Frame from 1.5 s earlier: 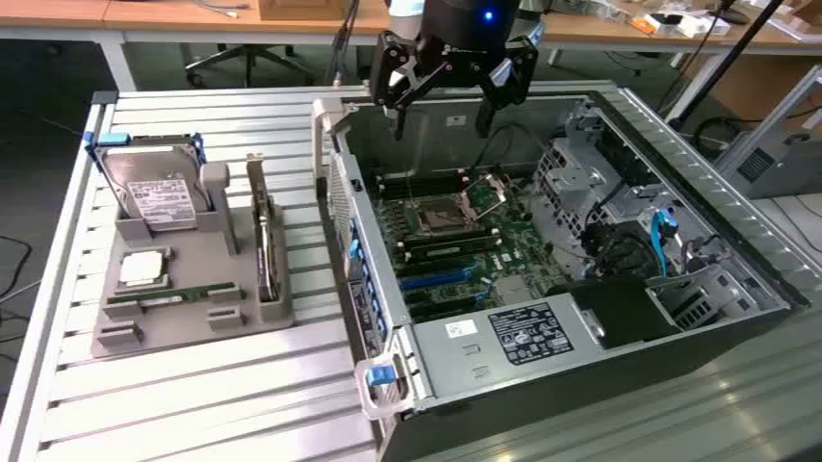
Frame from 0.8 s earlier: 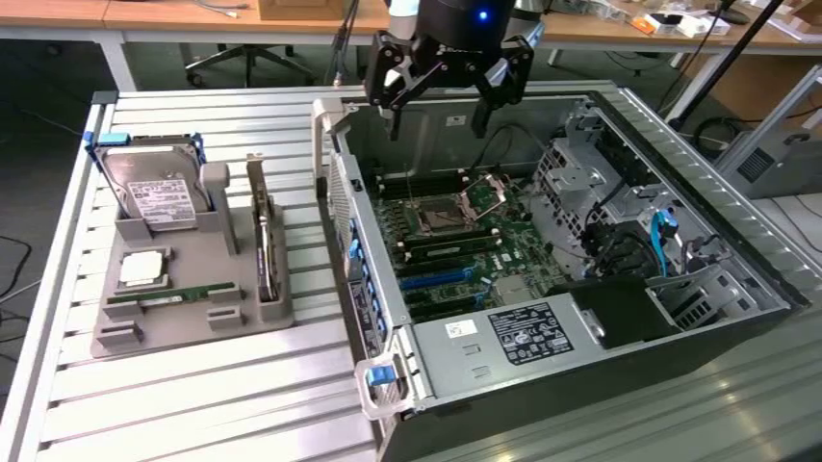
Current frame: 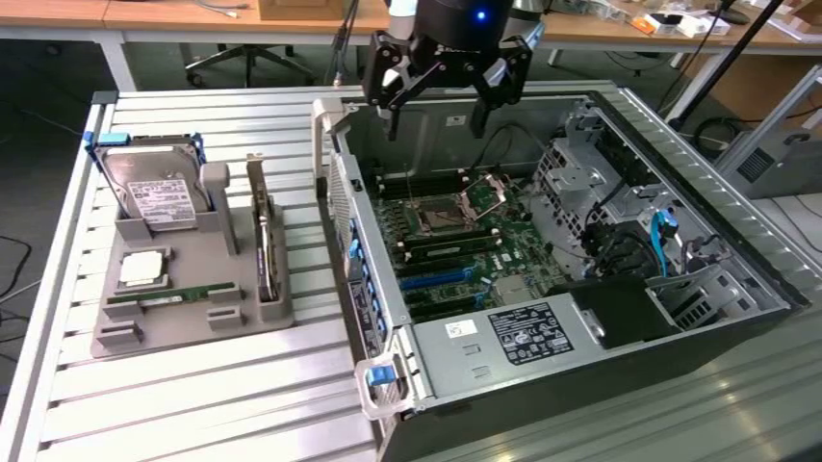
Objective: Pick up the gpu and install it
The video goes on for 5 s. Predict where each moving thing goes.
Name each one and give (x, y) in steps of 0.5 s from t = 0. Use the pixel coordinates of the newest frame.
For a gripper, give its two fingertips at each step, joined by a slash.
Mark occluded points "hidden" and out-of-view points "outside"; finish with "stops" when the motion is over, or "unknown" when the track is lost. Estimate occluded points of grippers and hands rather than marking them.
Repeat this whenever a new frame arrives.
gripper: (472, 128)/(395, 131) (470, 129)/(392, 131) (467, 129)/(389, 131) (464, 129)/(386, 132) (462, 129)/(384, 132) (459, 129)/(381, 132) (456, 130)/(377, 132) (453, 130)/(373, 133) (449, 130)/(369, 133) (446, 131)/(366, 133) (443, 131)/(362, 133)

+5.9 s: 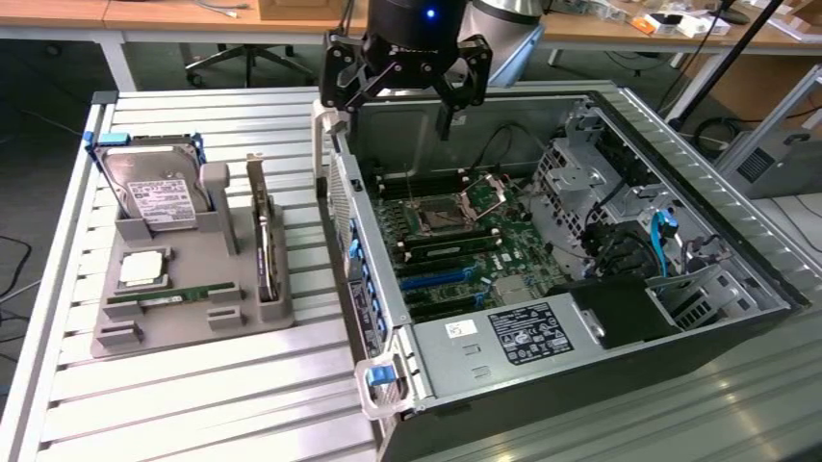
gripper: (437, 131)/(356, 134) (433, 131)/(352, 134) (428, 132)/(347, 135) (425, 132)/(342, 135) (420, 133)/(337, 135) (417, 133)/(333, 136) (413, 133)/(329, 136) (409, 133)/(325, 136) (405, 134)/(321, 137) (401, 134)/(316, 137) (397, 134)/(312, 137)

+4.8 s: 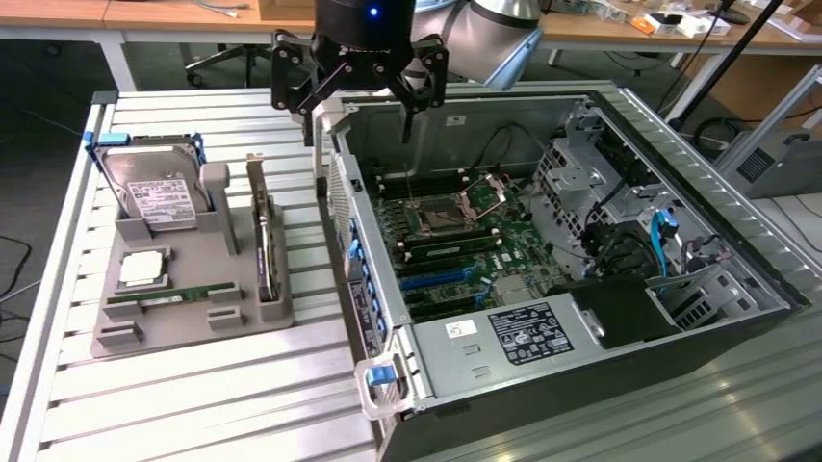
gripper: (398, 134)/(314, 137) (394, 135)/(309, 138) (389, 135)/(303, 138) (385, 135)/(299, 138) (381, 136)/(294, 139) (377, 136)/(289, 139) (373, 136)/(285, 139) (368, 137)/(280, 140) (363, 137)/(275, 140) (359, 137)/(270, 140) (355, 138)/(265, 141)

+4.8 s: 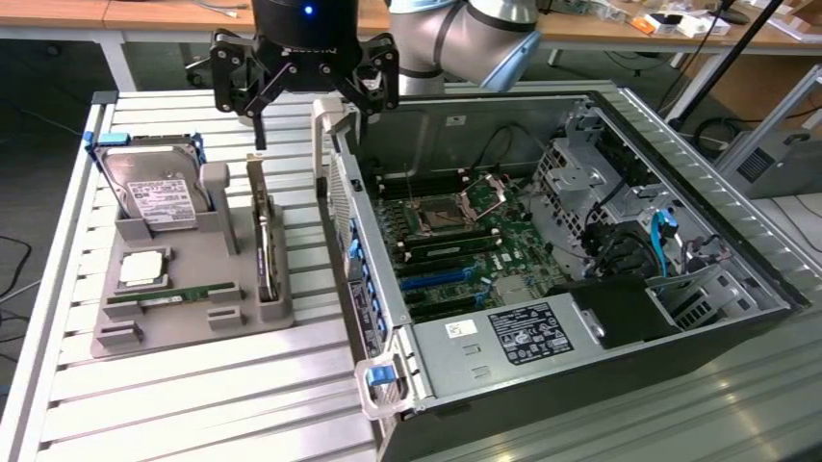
gripper: (356, 137)/(267, 141) (352, 138)/(262, 141) (347, 138)/(256, 142) (341, 139)/(250, 142) (335, 139)/(243, 143) (328, 140)/(235, 143) (322, 140)/(229, 144) (316, 141)/(222, 144) (309, 141)/(215, 145) (303, 142)/(208, 145) (295, 142)/(198, 146)

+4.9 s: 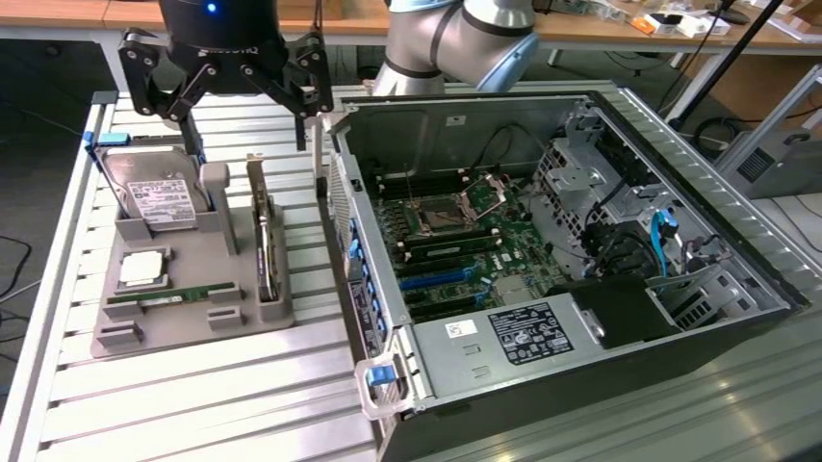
gripper: (296, 142)/(200, 146) (290, 143)/(193, 146) (284, 143)/(187, 147) (280, 144)/(182, 147) (280, 144)/(182, 147) (276, 146)/(186, 149) (264, 151)/(202, 154) (251, 154)/(218, 156) (236, 155)/(233, 156) stops

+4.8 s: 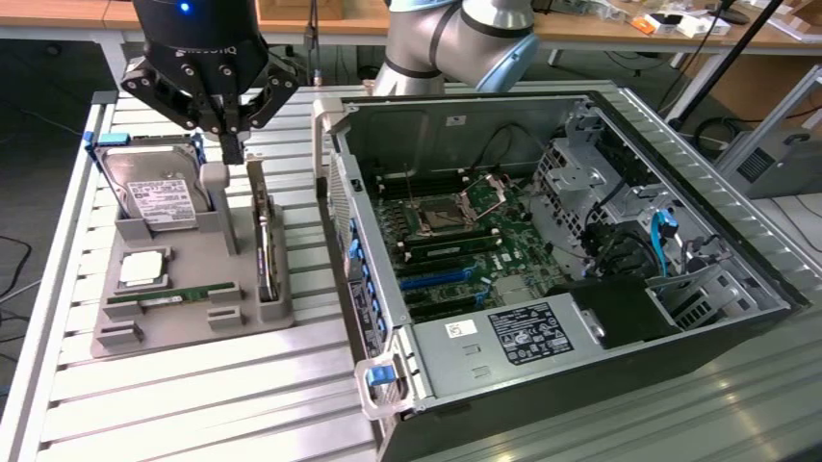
gripper: (235, 155)/(234, 155) (235, 155)/(234, 155) (236, 155)/(233, 156) (253, 154)/(215, 156) (259, 153)/(208, 155) (259, 155)/(209, 157) (260, 158)/(210, 160) (260, 162)/(211, 164) stops

